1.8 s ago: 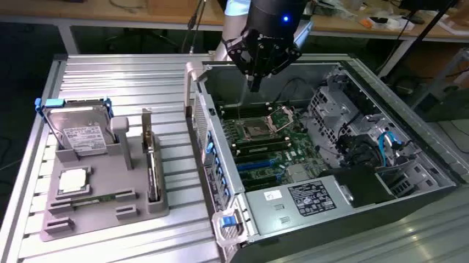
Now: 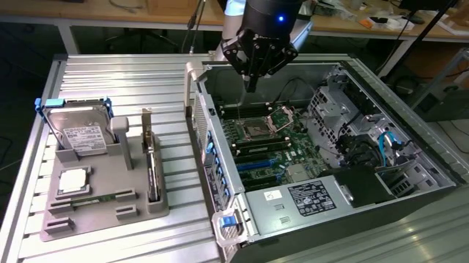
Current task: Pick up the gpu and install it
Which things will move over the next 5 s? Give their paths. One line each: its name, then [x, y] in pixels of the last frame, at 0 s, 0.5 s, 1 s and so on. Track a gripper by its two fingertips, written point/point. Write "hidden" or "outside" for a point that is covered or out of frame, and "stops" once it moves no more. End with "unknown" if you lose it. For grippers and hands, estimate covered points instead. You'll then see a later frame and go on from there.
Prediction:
gripper: [249, 88]/[249, 88] [248, 88]/[247, 88] [246, 88]/[245, 88] [244, 88]/[244, 88] [242, 89]/[242, 89] [241, 89]/[240, 89] [238, 89]/[238, 89] [235, 89]/[235, 89] [233, 90]/[232, 90] [229, 90]/[229, 90] [227, 90]/[226, 90]

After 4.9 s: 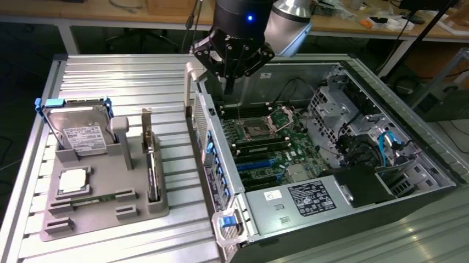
gripper: [227, 90]/[227, 90] [225, 90]/[224, 90] [222, 91]/[222, 91] [220, 91]/[220, 91] [219, 92]/[218, 92] [217, 92]/[217, 92] [216, 93]/[216, 93] [215, 93]/[214, 93] [213, 93]/[212, 93] stops

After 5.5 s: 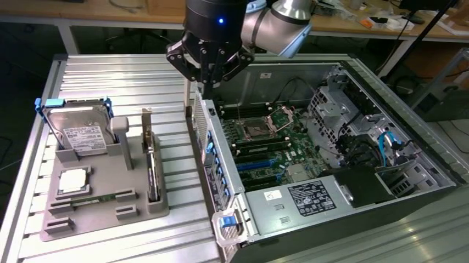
gripper: [207, 95]/[206, 95] [205, 97]/[205, 97] [204, 100]/[203, 100] [201, 103]/[200, 103] [198, 106]/[198, 106] [195, 109]/[195, 109] [191, 112]/[191, 112] [186, 114]/[186, 114] [181, 116]/[181, 116] [174, 116]/[174, 116] [167, 117]/[167, 117]

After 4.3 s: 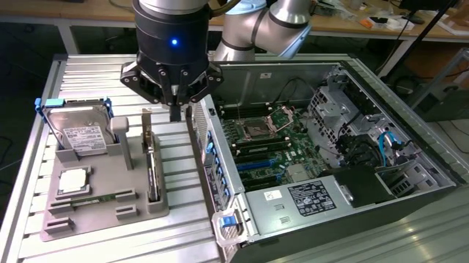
gripper: [177, 116]/[177, 116] [170, 117]/[169, 117] [163, 117]/[163, 117] [157, 118]/[156, 118] [150, 118]/[150, 118] [144, 119]/[144, 119] [139, 119]/[138, 119] stops

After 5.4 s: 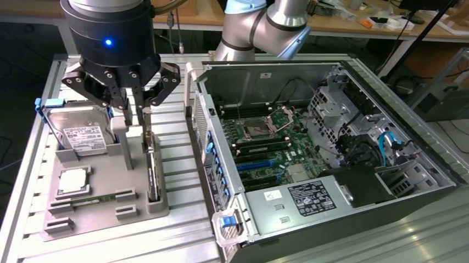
gripper: [137, 120]/[136, 120] [146, 119]/[126, 120] [152, 118]/[119, 120] [153, 118]/[121, 120] [160, 119]/[128, 120] [171, 121]/[140, 122] [179, 124]/[150, 125] [179, 124]/[150, 126] [179, 126]/[150, 127] [177, 130]/[149, 131] [175, 134]/[147, 135]

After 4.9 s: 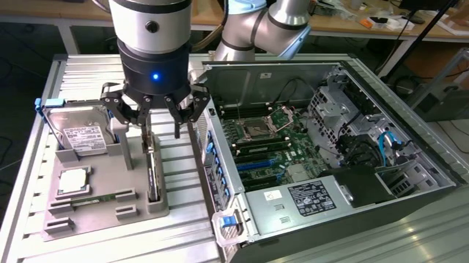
gripper: [176, 133]/[148, 134] [173, 136]/[146, 138] [171, 139]/[143, 140] [168, 140]/[141, 142] [166, 143]/[139, 145] [166, 146]/[140, 148] [166, 149]/[140, 151] [167, 152]/[141, 154] [165, 155]/[140, 157] [165, 157]/[140, 159] [165, 161]/[140, 163]

